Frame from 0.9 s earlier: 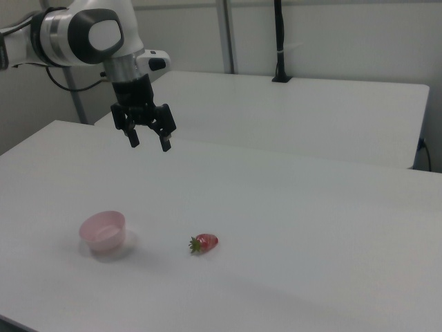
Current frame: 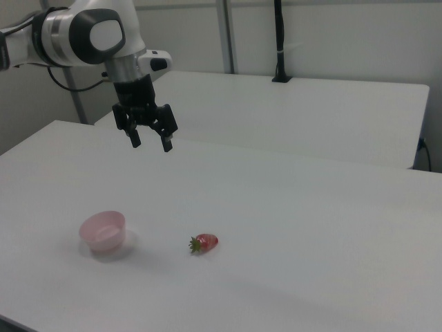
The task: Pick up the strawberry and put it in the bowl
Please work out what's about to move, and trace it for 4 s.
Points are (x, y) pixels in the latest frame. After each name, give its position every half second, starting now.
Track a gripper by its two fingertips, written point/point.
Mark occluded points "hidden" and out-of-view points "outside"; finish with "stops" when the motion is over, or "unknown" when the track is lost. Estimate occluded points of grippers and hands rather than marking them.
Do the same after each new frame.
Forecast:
red strawberry: (204, 243) (204, 243) (204, 243) (205, 243) (205, 243) (185, 206) (160, 200) (132, 216) (107, 230)
gripper: (169, 150)/(140, 147) (187, 173)/(159, 167) (217, 228)/(192, 219) (220, 248)/(200, 237) (215, 249)/(206, 245) (209, 226)/(199, 222) (152, 184)/(141, 181) (112, 202)/(100, 201) (117, 216)/(95, 215)

